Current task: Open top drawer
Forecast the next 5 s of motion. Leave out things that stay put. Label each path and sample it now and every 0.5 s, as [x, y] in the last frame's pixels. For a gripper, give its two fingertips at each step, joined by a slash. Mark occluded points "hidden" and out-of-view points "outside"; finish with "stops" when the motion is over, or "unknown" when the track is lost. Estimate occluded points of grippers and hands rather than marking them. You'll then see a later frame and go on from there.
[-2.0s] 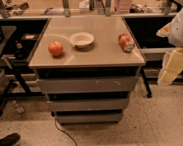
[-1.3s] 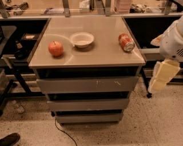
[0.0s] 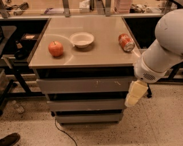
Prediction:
robot gripper with yellow fingers: [128, 106]/[134, 64] [119, 109]/[126, 70] [113, 111]/[120, 75] [109, 110]/[116, 77] [105, 109]/[112, 78] [101, 107]/[109, 77] [99, 104]/[106, 76] [97, 104]/[104, 76] [96, 104]/[102, 76] [94, 108]/[100, 80] [94, 111]/[99, 82]

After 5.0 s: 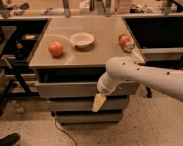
gray top drawer: [87, 82] [87, 86] [87, 88] [87, 88] [87, 88] [87, 88] [88, 89] [88, 91] [88, 93] [88, 95] [88, 96]
robot gripper with yellow fingers: [94, 111]/[99, 82] [96, 115]/[101, 87] [100, 121]/[104, 89] [102, 123]/[106, 88] [98, 115]/[103, 84] [97, 117]/[101, 87] [97, 122]/[101, 93] [98, 125]/[102, 96] [100, 129]/[104, 99] [104, 135]/[109, 103] [106, 140]/[112, 105]

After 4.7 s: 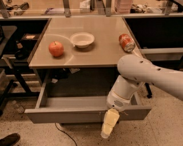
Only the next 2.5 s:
robot gripper with yellow fingers: [104, 137]/[110, 104] [107, 141]/[113, 105] [109, 137]/[115, 100] [108, 132]/[115, 97] [106, 135]/[112, 102] [107, 138]/[111, 106]

